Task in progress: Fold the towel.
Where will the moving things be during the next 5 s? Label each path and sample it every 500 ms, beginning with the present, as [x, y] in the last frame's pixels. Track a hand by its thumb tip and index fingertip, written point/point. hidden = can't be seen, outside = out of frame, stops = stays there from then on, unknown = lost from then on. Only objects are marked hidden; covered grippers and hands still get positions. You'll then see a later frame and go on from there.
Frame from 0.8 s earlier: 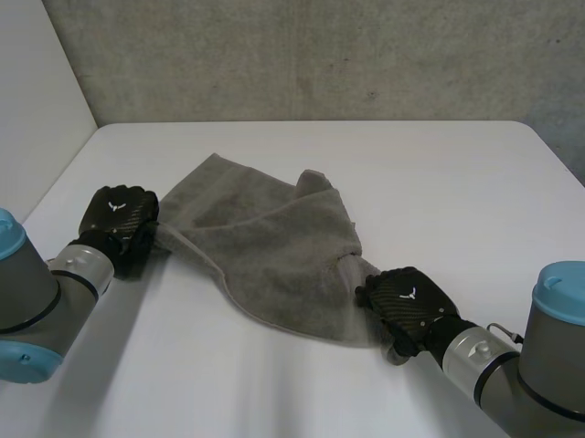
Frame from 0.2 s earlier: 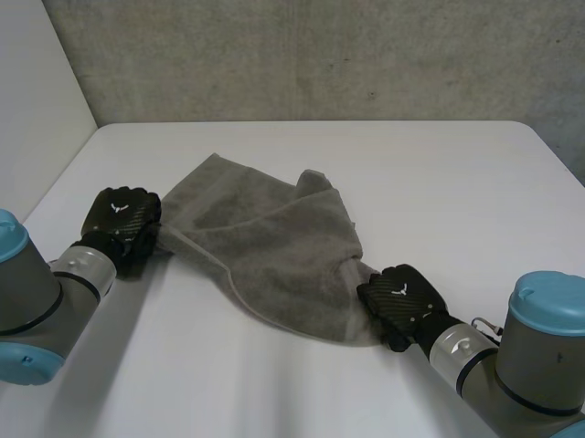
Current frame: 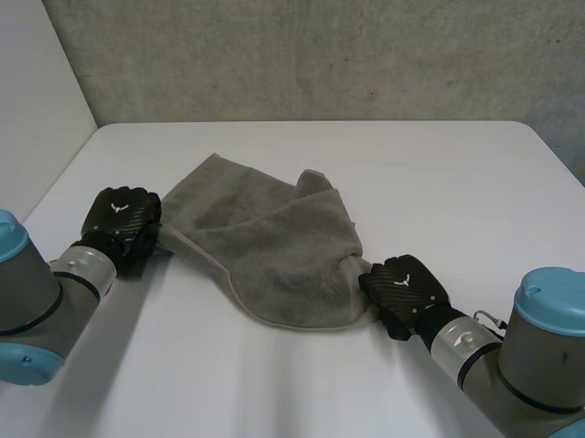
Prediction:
grey towel: [272, 245] [271, 235] [287, 233] [302, 220] [284, 208] [291, 98] [299, 52] [295, 141] [294, 200] [297, 214] [300, 227]
left hand: [155, 235]/[159, 222] [157, 235]/[161, 221] [163, 258]/[170, 236] [151, 228]/[154, 213] [119, 119]/[124, 101] outside outside outside [124, 231]/[121, 216] [109, 228]/[108, 214] [93, 225]/[95, 211]
right hand: [377, 310]/[364, 290] [396, 268]/[389, 250] [452, 245]/[452, 229] [484, 203]/[486, 187] [489, 136]/[484, 118] outside outside outside [467, 226]/[466, 213] [482, 238]/[478, 225] [497, 250]/[490, 237]

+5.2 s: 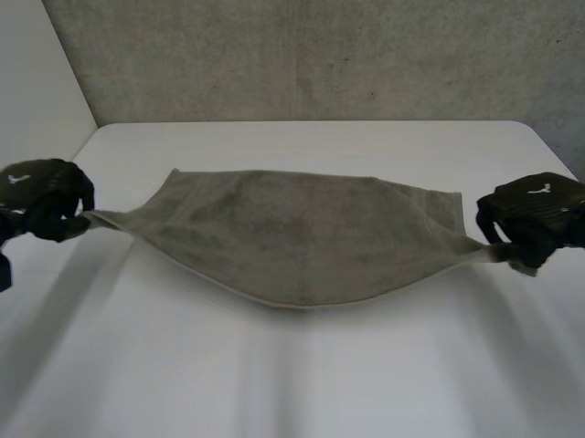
grey towel: [301, 233] [307, 236] [313, 239] [315, 241] [315, 242] [315, 242] [360, 245] [313, 250] [299, 251] [334, 260] [308, 266]
left hand: [87, 224]/[90, 210] [109, 213]/[112, 200] [130, 202]/[135, 189] [138, 206]/[143, 163] [131, 251]/[148, 197] [141, 266]/[150, 212] [138, 234]/[141, 175] [139, 231]/[144, 170] [206, 276]/[224, 217] [229, 268]/[240, 205] [236, 217]/[232, 155]
right hand: [504, 255]/[495, 242] [486, 233]/[478, 219] [469, 210]/[461, 196] [460, 191]/[450, 138] [481, 263]/[459, 207] [486, 281]/[469, 244] [552, 255]/[538, 232] [348, 267]/[322, 230] [370, 284]/[344, 243] [427, 279]/[404, 246] [304, 315]/[263, 263]

